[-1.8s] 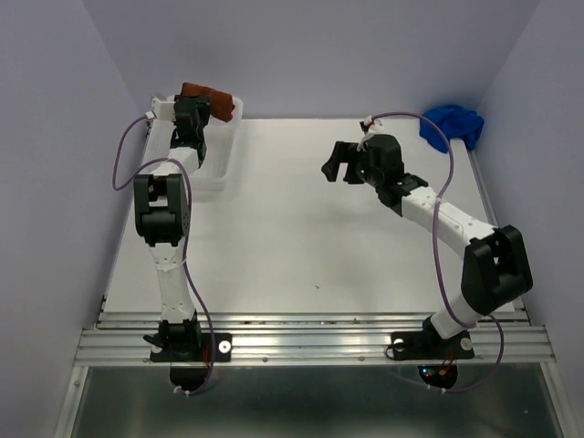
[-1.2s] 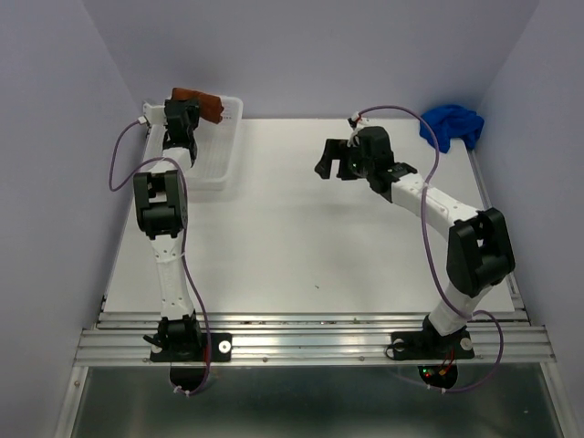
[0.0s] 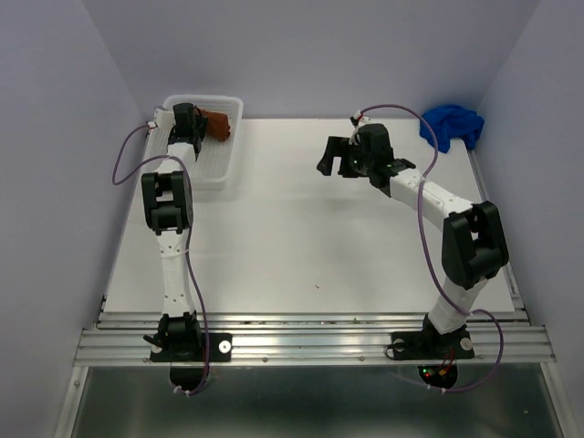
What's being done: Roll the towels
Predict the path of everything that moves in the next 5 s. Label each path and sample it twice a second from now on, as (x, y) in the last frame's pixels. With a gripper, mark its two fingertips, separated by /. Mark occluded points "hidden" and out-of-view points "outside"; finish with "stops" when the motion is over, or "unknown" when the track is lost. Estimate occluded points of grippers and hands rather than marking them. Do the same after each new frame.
blue towel: (451, 126) (451, 126) (451, 126) (451, 126) (451, 126) (452, 127) (416, 119) (319, 132) (347, 202) stops
robot's left gripper: (200, 127)/(202, 117) (200, 135)/(205, 117) (200, 132)/(206, 109) (184, 94)/(196, 68) (186, 147)/(204, 124) (195, 152)/(213, 131) (195, 149)/(214, 128) (197, 154)/(216, 133) (209, 160)/(229, 141) (261, 181)/(285, 169) (258, 194)/(280, 179)
robot's right gripper: (317, 166)/(342, 167) (318, 167)/(343, 168) (316, 168)/(340, 169) (327, 158)/(352, 161) (423, 118)/(448, 131) (440, 140)/(449, 144) (426, 119)/(426, 119) (368, 83)/(369, 83) (386, 190)/(415, 194) (328, 200)/(355, 192) (285, 224)/(309, 212)

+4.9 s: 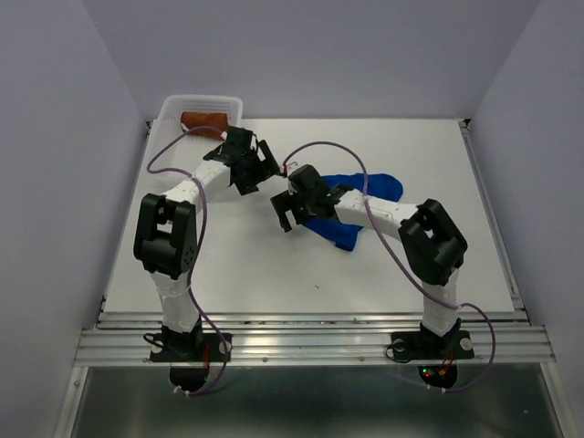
blue towel: (344, 204) (344, 204) (344, 204) (344, 204) (344, 204) (344, 204) (345, 204) (339, 196) (332, 177) (323, 171) (329, 191)
robot's left gripper: (259, 188)/(282, 174) (256, 192)/(278, 176) (258, 187)/(280, 172) (277, 186)/(300, 173) (276, 196)/(296, 178) (282, 197)/(294, 184) (293, 189)/(293, 189) (280, 174)/(280, 174) (232, 108)/(232, 108) (167, 117)/(167, 117) (175, 141)/(175, 141)
robot's right gripper: (284, 222)/(308, 210) (292, 220)/(304, 216) (314, 209)/(314, 209) (351, 215)/(351, 215) (352, 220)/(352, 220) (353, 221)/(353, 221) (355, 220)/(355, 220) (377, 207)/(377, 207) (425, 170)/(425, 170) (466, 149)/(466, 149) (508, 160)/(508, 160)

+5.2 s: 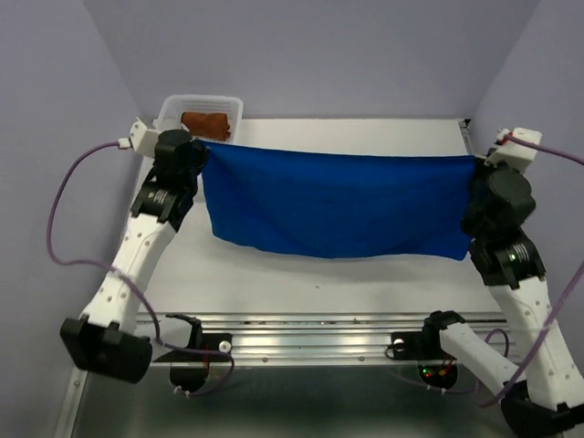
blue towel: (337, 203) (351, 186) (358, 165) (358, 174) (357, 178) (357, 182) (357, 182) (357, 182) (356, 184) (354, 184) (350, 186)
robot's left gripper: (200, 144)/(200, 144) (255, 130)/(255, 130) (260, 124)/(260, 124) (258, 137)/(258, 137) (253, 143)/(253, 143) (253, 162)/(253, 162) (255, 168)/(255, 168) (255, 178)/(255, 178) (250, 190)/(259, 184) (259, 172)/(272, 166) (277, 172)/(288, 168)
robot's right gripper: (496, 158)/(496, 158) (465, 175)/(465, 175) (471, 137)/(471, 137) (466, 153)/(466, 153) (468, 162)/(468, 162) (468, 167)/(468, 167) (465, 172)/(466, 172) (460, 191)/(462, 191) (473, 196)/(500, 202) (406, 166)/(433, 164) (328, 178)/(346, 169)

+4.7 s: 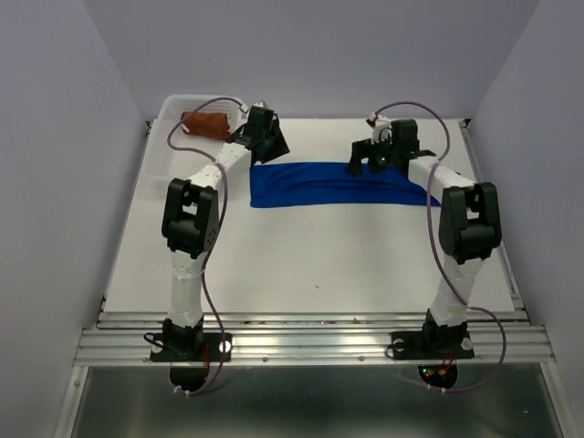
robot's left gripper: (276, 156)/(288, 151) (277, 174)/(287, 170) (275, 175)/(284, 170) (265, 181)/(275, 177) (243, 197)/(255, 191) (243, 204)/(253, 197) (245, 201)/(252, 196) (244, 201)/(251, 196) (245, 201)/(247, 200) (247, 200)/(247, 200) (246, 185)/(246, 185)
robot's right gripper: (346, 170)/(367, 163) (320, 192)/(337, 181) (326, 215)/(344, 203) (340, 207)/(366, 201) (353, 195)/(381, 193) (355, 191)/(384, 189) (356, 191)/(385, 189) (358, 190)/(387, 189) stops

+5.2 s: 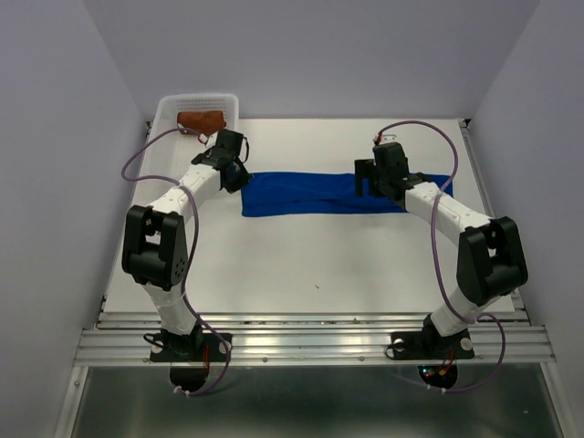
blue towel: (347, 193) (347, 193) (348, 193) (349, 194) (352, 198) (352, 199) (358, 199) (360, 200) (352, 199) (345, 199) (336, 200)
robot's left gripper: (245, 185)/(245, 185) (248, 199)/(253, 196) (264, 189)/(269, 186) (259, 199)/(264, 197) (251, 209)/(263, 205) (228, 212)/(253, 199) (227, 217)/(250, 201) (249, 213)/(266, 204) (263, 206)/(276, 199) (268, 204)/(277, 200) (275, 203)/(276, 202)
robot's right gripper: (361, 188)/(391, 186) (365, 187)/(395, 186) (407, 180)/(434, 188) (422, 177)/(446, 188) (430, 180)/(455, 190) (448, 183)/(476, 190) (456, 188)/(459, 188) (476, 171)/(477, 171) (432, 160)/(434, 160) (357, 161)/(358, 161) (320, 171)/(322, 170)

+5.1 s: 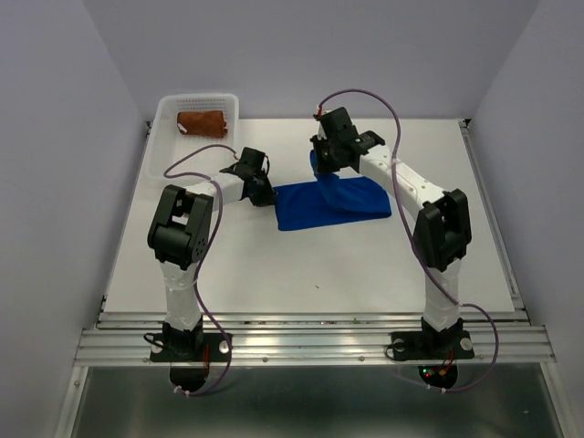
blue towel: (335, 200) (330, 202) (330, 203) (329, 203) (329, 203) (327, 208) (320, 214) (314, 213) (313, 208) stops
robot's left gripper: (275, 203)/(277, 202) (276, 202)/(277, 202) (276, 203)/(277, 202) (259, 208)/(273, 201) (289, 170)/(312, 162) (303, 204)/(327, 202) (287, 202)/(310, 198) (320, 176)/(341, 173) (304, 158)/(328, 157) (286, 141)/(312, 140) (265, 166)/(293, 159)
robot's right gripper: (316, 170)/(317, 170) (297, 181)/(299, 181) (282, 199)/(294, 197) (295, 185)/(321, 182) (342, 172)/(366, 177) (341, 180)/(364, 185) (345, 212)/(369, 220) (297, 253)/(322, 251) (299, 255)/(324, 243) (311, 247)/(331, 224) (320, 256)/(324, 248)

